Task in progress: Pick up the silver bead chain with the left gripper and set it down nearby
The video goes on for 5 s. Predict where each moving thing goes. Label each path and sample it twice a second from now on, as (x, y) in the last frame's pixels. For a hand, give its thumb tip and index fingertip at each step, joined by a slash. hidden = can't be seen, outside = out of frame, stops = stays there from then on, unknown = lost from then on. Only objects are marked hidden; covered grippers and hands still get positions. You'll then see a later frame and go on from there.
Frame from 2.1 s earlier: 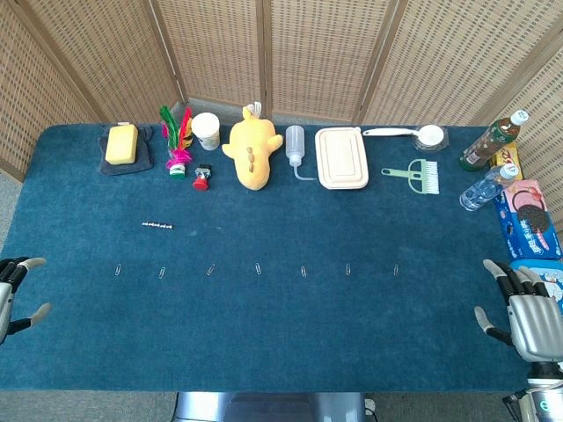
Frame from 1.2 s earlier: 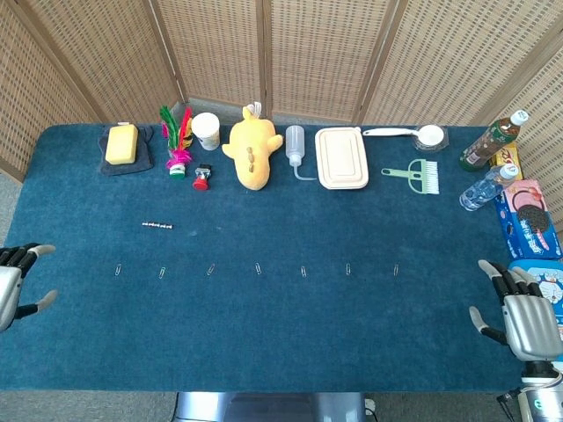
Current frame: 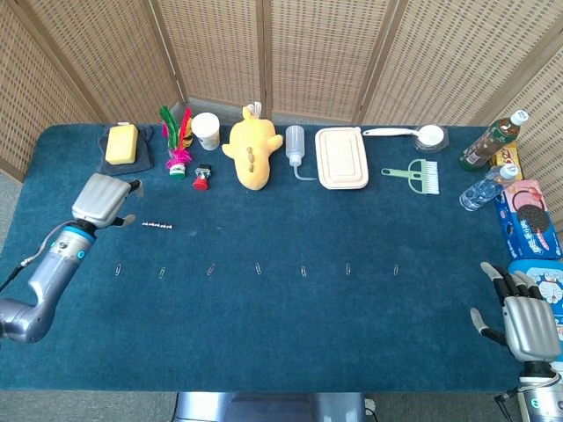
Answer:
left robot hand: (135, 216)/(141, 195) (146, 220)/(147, 208) (152, 222)/(155, 212) (161, 226)/(162, 217) (168, 228)/(169, 222) (170, 230)/(171, 223) (169, 230)/(170, 223) (159, 228)/(160, 221) (148, 225)/(148, 219) stops
right robot hand: (472, 309)/(481, 263) (473, 308)/(482, 262) (472, 308)/(480, 262) (474, 309)/(483, 263) (477, 310)/(487, 265) (481, 312)/(491, 267) stops

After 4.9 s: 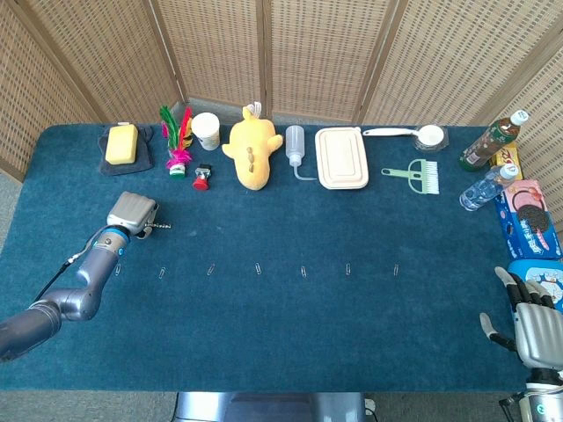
silver bead chain: (156, 225) (153, 223) (159, 220) (187, 230) (201, 250) (199, 258) (198, 261) (198, 256) (193, 238) (182, 225) (181, 228)
metal paper clip: (211, 269) (211, 269) (211, 269) (211, 269) (211, 269) (211, 269) (211, 269) (211, 264) (207, 244) (197, 229) (191, 236)
left robot hand: (150, 228)/(150, 222) (147, 225)/(147, 219) (151, 220)/(152, 215) (179, 227)/(182, 222) (194, 245)/(198, 241) (194, 255)/(197, 250) (193, 258)/(197, 254) (193, 254)/(197, 249) (186, 236)/(189, 231) (174, 223)/(177, 218) (174, 228)/(182, 201)
right robot hand: (482, 314)/(496, 268) (481, 314)/(495, 268) (478, 313)/(491, 267) (476, 315)/(491, 269) (483, 318)/(499, 271) (488, 319)/(505, 273) (490, 319)/(507, 273) (488, 319)/(506, 272) (486, 318)/(504, 272) stops

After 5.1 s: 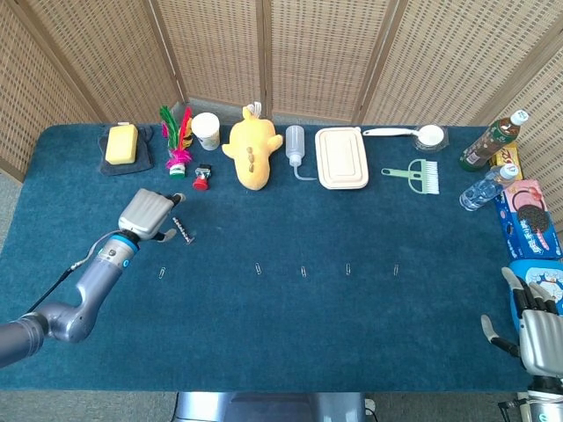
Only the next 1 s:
left robot hand: (175, 231)/(185, 198) (137, 261)/(137, 222) (65, 313)/(55, 274)
right robot hand: (484, 316)/(502, 268) (464, 306)/(479, 255) (446, 306)/(456, 253)

